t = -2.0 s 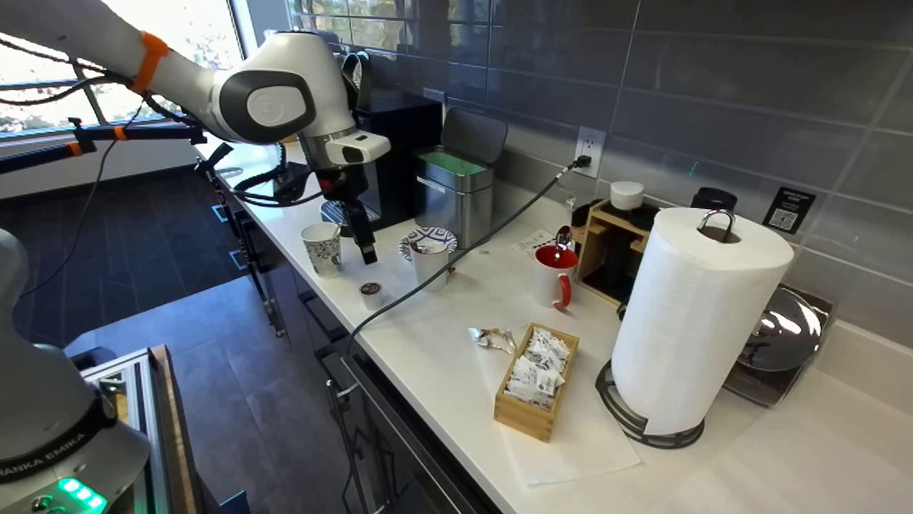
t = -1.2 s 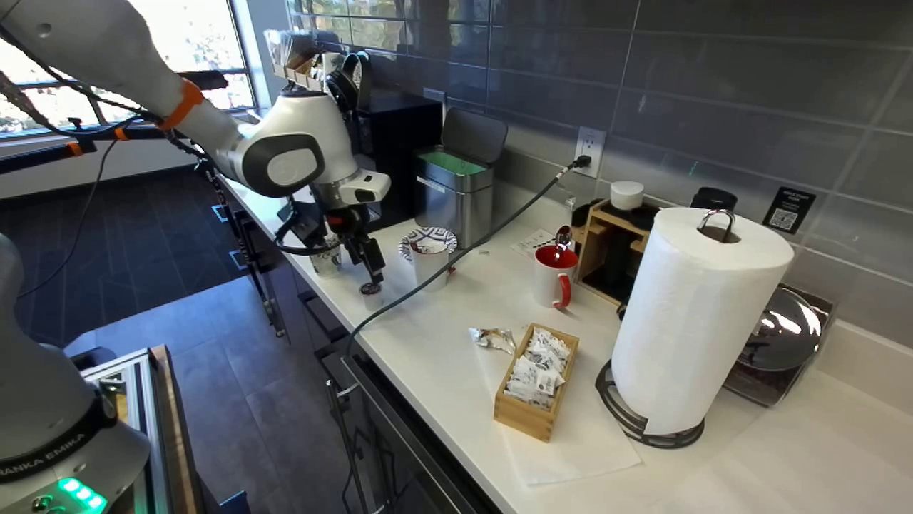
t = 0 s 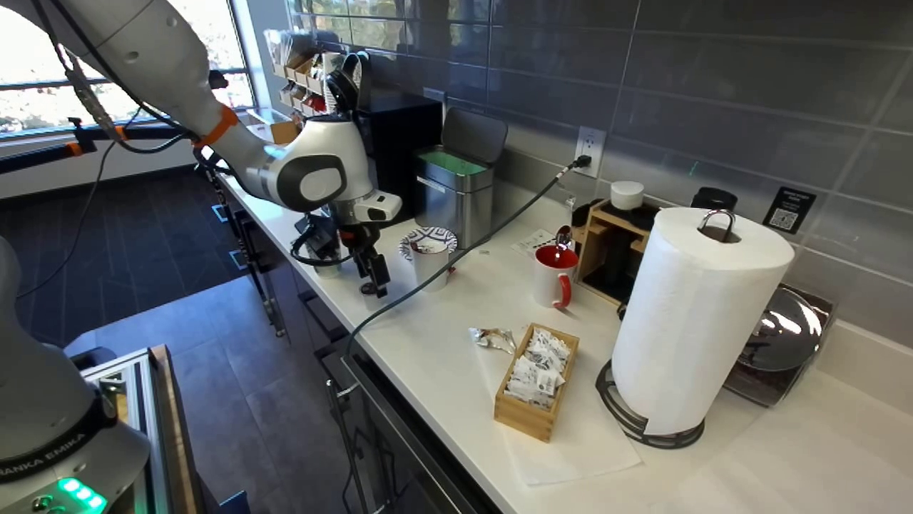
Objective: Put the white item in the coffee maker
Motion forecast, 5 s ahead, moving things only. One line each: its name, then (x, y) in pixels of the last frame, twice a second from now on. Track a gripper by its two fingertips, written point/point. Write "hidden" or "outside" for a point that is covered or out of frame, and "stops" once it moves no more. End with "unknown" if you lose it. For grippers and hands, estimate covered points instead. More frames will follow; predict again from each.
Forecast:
white coffee pod: (371, 296) (371, 296) (371, 296) (371, 296) (371, 296) (371, 296) (371, 296) (370, 292) (361, 269) (341, 205) (317, 166)
gripper: (383, 295)/(366, 277) (388, 301)/(372, 283) (386, 302)/(371, 285) (378, 300)/(362, 284) (375, 297)/(359, 282) (375, 298)/(361, 283) (374, 298)/(362, 285) (374, 296)/(364, 285) (366, 273)/(353, 265) (349, 203)/(333, 202) (314, 147)/(296, 151)

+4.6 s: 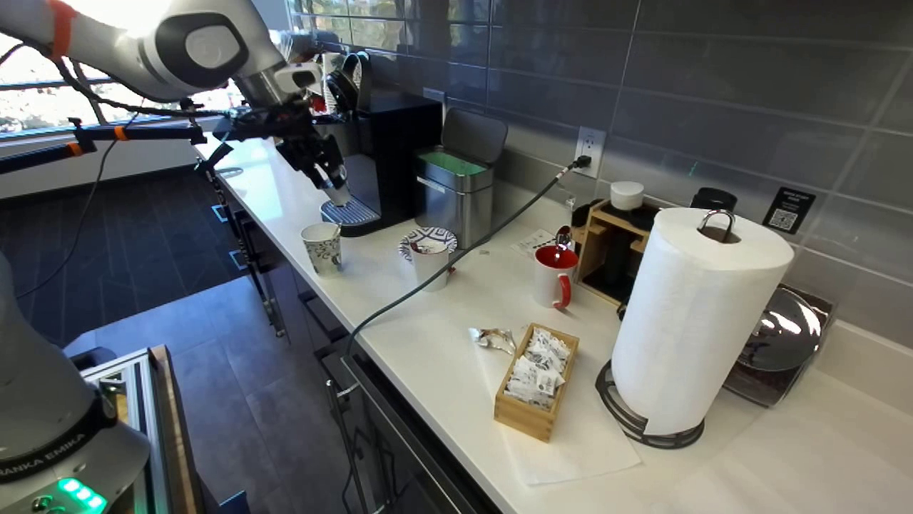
white coffee pod: (337, 193) (313, 159) (319, 126) (320, 98) (295, 93) (296, 94) (300, 95) (304, 96) (312, 102) (320, 109) hidden
gripper: (340, 186)/(323, 186) (316, 149)/(298, 153) (327, 130)/(309, 134) (331, 88)/(310, 92) (309, 84)/(288, 87) (304, 89)/(284, 89) (297, 84)/(280, 84) (308, 88)/(293, 88) (322, 95)/(308, 95) (328, 103)/(315, 102) (327, 107)/(315, 107)

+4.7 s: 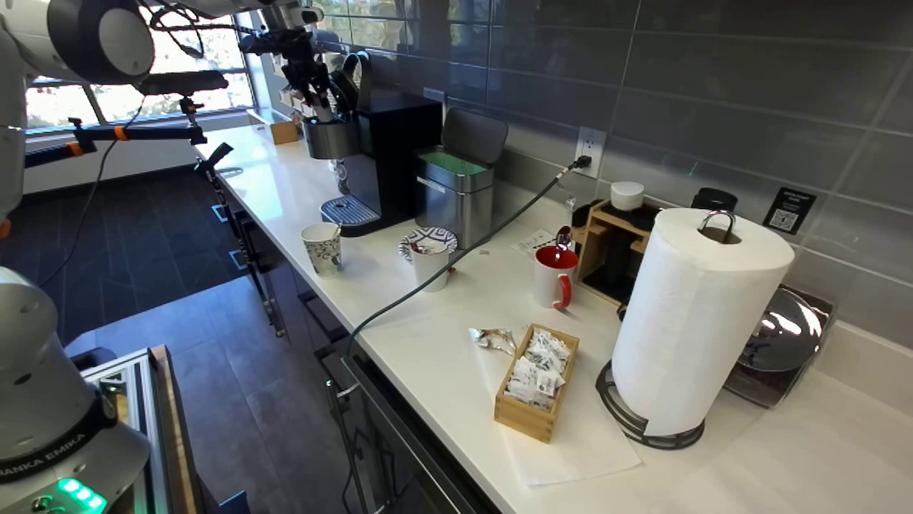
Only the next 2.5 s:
gripper: (328, 106)/(315, 105) (329, 105)/(311, 105) (325, 96)/(304, 95) (307, 90)/(286, 88) (288, 87)/(266, 84) (272, 112)/(255, 109)

